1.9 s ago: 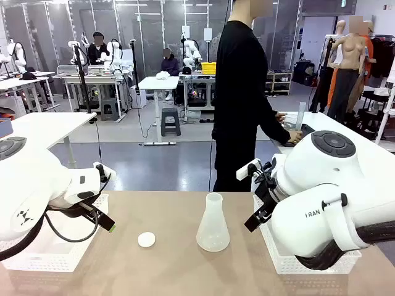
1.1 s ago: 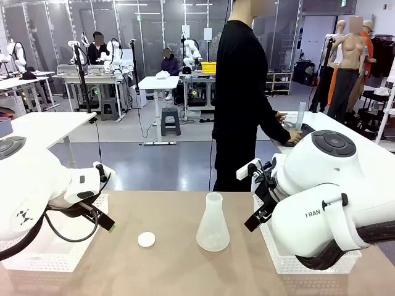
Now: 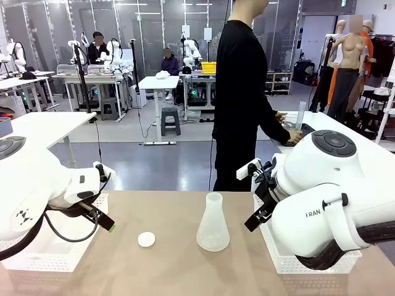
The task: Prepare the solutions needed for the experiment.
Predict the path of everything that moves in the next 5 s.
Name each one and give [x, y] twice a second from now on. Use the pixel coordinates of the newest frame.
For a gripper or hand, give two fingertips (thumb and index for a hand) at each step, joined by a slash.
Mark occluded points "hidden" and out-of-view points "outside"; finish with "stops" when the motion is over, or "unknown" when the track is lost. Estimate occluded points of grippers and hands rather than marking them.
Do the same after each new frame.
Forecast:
plastic graduated cylinder: [300, 120] [300, 120] [300, 120] [300, 120] [300, 120] [298, 119] [284, 118] [245, 122] [208, 127] [183, 129] [181, 138]
clear plastic beaker with handle: [291, 122] [291, 122] [291, 122] [291, 122] [291, 122] [292, 122] [290, 122] [265, 123] [240, 125] [220, 129] [223, 141]
human hand on the left: [300, 131]/[302, 136] [300, 131]/[302, 136] [300, 131]/[302, 136] [300, 131]/[302, 136] [300, 131]/[302, 136] outside [287, 127]/[289, 131] [248, 131]/[250, 137] [212, 134]/[213, 141] [188, 132]/[187, 140] [187, 142]/[184, 148]
human hand on the right: [286, 114]/[285, 118] [286, 114]/[285, 118] [286, 114]/[285, 118] [286, 114]/[285, 118] [286, 114]/[284, 118] [286, 113]/[285, 118] [285, 110]/[284, 116] [262, 110]/[265, 116] [239, 111]/[247, 116] [220, 115]/[231, 121] [224, 126]/[236, 132]
robot's left gripper: [111, 228]/[91, 215] [111, 228]/[91, 215] [125, 221]/[107, 210] [122, 206]/[106, 199] [127, 199]/[112, 195] [113, 157]/[118, 171] [94, 139]/[109, 163] [90, 144]/[102, 171] [95, 153]/[101, 180] stops
robot's right gripper: [271, 211]/[250, 228] [271, 211]/[250, 228] [264, 208]/[242, 222] [261, 198]/[238, 207] [258, 188]/[234, 190] [252, 162]/[239, 144] [249, 169]/[247, 147] [249, 167]/[248, 146] [245, 169]/[245, 148] [246, 171]/[245, 150] [268, 176]/[262, 171]

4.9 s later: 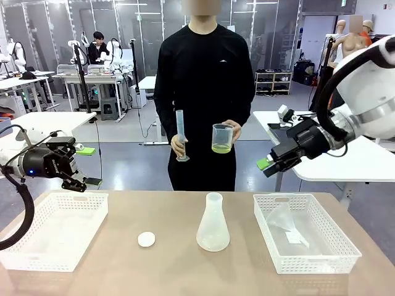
plastic graduated cylinder: [181, 136] [181, 143] [164, 152] [154, 155] [147, 154] [141, 158] [149, 160] [160, 161] [168, 160] stops
clear plastic beaker with handle: [222, 139] [226, 152] [210, 160] [199, 164] [191, 169] [193, 169] [201, 169] [205, 168] [213, 167] stops
human hand on the left: [187, 140]/[184, 147] [187, 148]/[183, 155] [171, 157]/[167, 163] [162, 160]/[158, 165] [156, 159]/[151, 166] [149, 163]/[144, 170] [158, 164]/[154, 171] [169, 165]/[165, 172] [177, 164]/[173, 171] stops
human hand on the right: [223, 123]/[235, 129] [228, 135]/[239, 142] [212, 141]/[225, 149] [199, 144]/[214, 152] [195, 148]/[207, 157] [196, 148]/[207, 156] [203, 148]/[214, 155] [208, 147]/[219, 155] [217, 147]/[227, 154] stops
robot's right gripper: [263, 174]/[257, 165] [272, 179]/[266, 177] [274, 179]/[270, 180] [276, 178]/[281, 190] [273, 184]/[281, 195] [274, 182]/[281, 193] [274, 195]/[285, 205] [275, 203]/[288, 212] [279, 212]/[293, 218] [282, 216]/[293, 221] [282, 213]/[288, 216]

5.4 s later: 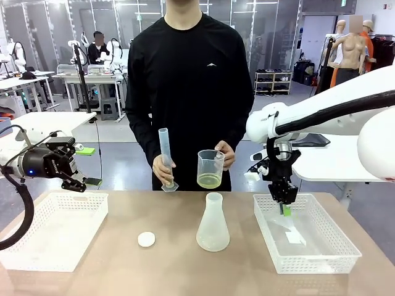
translucent plastic funnel: [285, 221] [283, 220] [281, 206] [286, 175] [287, 164] [286, 159] [284, 158] [265, 160] [225, 163] [210, 163] [205, 165]
robot's right gripper: [285, 215]/[286, 215] [285, 214]/[286, 214] [283, 202]/[284, 202] [290, 169]/[291, 170] [293, 158]/[293, 159] [293, 157]/[293, 158] [293, 157]/[293, 159] [273, 160]/[273, 162] [234, 165]/[235, 166] [219, 166]/[220, 168] [213, 167]/[213, 169]

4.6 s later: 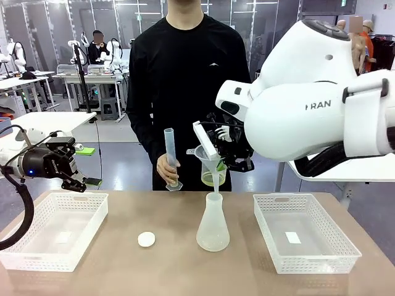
translucent plastic funnel: [209, 163] [204, 165] [207, 164] [208, 165] [210, 173] [211, 181] [210, 186] [210, 188] [211, 190] stops
robot's right gripper: [217, 166]/[218, 167] [212, 167]/[213, 169] [213, 166]/[214, 168] [217, 168]/[217, 170] [218, 175]/[219, 176] [218, 185]/[218, 186] [215, 190]/[215, 192] [215, 192]/[216, 194] [216, 185]/[221, 199] stops

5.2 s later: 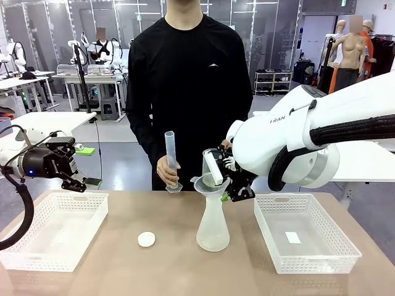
plastic graduated cylinder: [172, 162] [172, 162] [170, 163] [168, 156] [169, 155] [171, 160] [172, 159] [171, 158] [172, 157] [172, 154] [173, 151]
clear plastic beaker with handle: [215, 168] [215, 168] [221, 165] [234, 152] [240, 151] [239, 159] [239, 158] [241, 157] [241, 155] [240, 153] [239, 151]
human hand on the left: [180, 166]/[176, 173] [180, 166]/[176, 173] [176, 166]/[172, 174] [168, 155]/[166, 166] [166, 150]/[164, 164] [169, 153]/[165, 168] [171, 152]/[165, 166] [171, 151]/[165, 166] [171, 149]/[165, 164] [172, 147]/[164, 161] [173, 144]/[164, 157]
human hand on the right: [221, 147]/[230, 155] [222, 146]/[230, 154] [226, 144]/[235, 151] [235, 131]/[246, 136] [239, 129]/[250, 133] [237, 136]/[245, 141] [233, 138]/[241, 141] [232, 137]/[241, 138] [229, 136]/[238, 137] [223, 136]/[232, 136] [217, 135]/[225, 135]
robot's right gripper: [217, 185]/[222, 199] [219, 178]/[224, 193] [235, 150]/[238, 166] [283, 152]/[279, 162] [291, 158]/[284, 164] [292, 170]/[284, 173] [296, 174]/[289, 166] [295, 176]/[290, 163] [296, 175]/[293, 162] [297, 172]/[295, 158] [297, 172]/[295, 158]

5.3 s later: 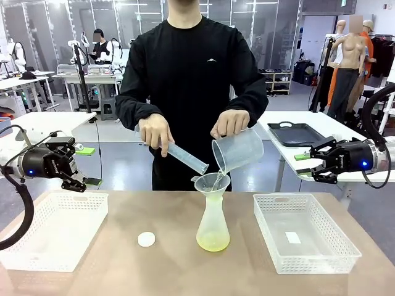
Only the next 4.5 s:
plastic graduated cylinder: [173, 150] [173, 149] [173, 150] [164, 152] [156, 153] [155, 154] [177, 153] [209, 148] [247, 168] [273, 191]
clear plastic beaker with handle: [238, 150] [237, 150] [235, 151] [231, 158] [224, 164] [219, 162] [249, 162] [283, 164] [296, 189] [304, 210]
human hand on the left: [173, 142]/[164, 155] [174, 142]/[165, 155] [173, 143]/[165, 157] [167, 150]/[162, 160] [162, 155]/[157, 161] [161, 156]/[157, 161] [181, 154]/[181, 160] [211, 148]/[215, 157] [246, 165]/[251, 175] [268, 185]/[275, 195]
human hand on the right: [214, 135]/[222, 134] [213, 135]/[221, 134] [221, 132]/[229, 134] [230, 138]/[238, 141] [226, 146]/[234, 148] [220, 145]/[229, 147] [241, 142]/[252, 145] [268, 143]/[280, 146] [291, 168]/[302, 170] [306, 190]/[317, 192]
robot's right gripper: [297, 171]/[295, 158] [297, 171]/[295, 158] [297, 171]/[295, 158] [297, 171]/[295, 158] [297, 171]/[295, 158] [297, 171]/[295, 158] [290, 168]/[287, 156] [271, 161]/[261, 155] [269, 164]/[254, 162] [270, 156]/[255, 154]

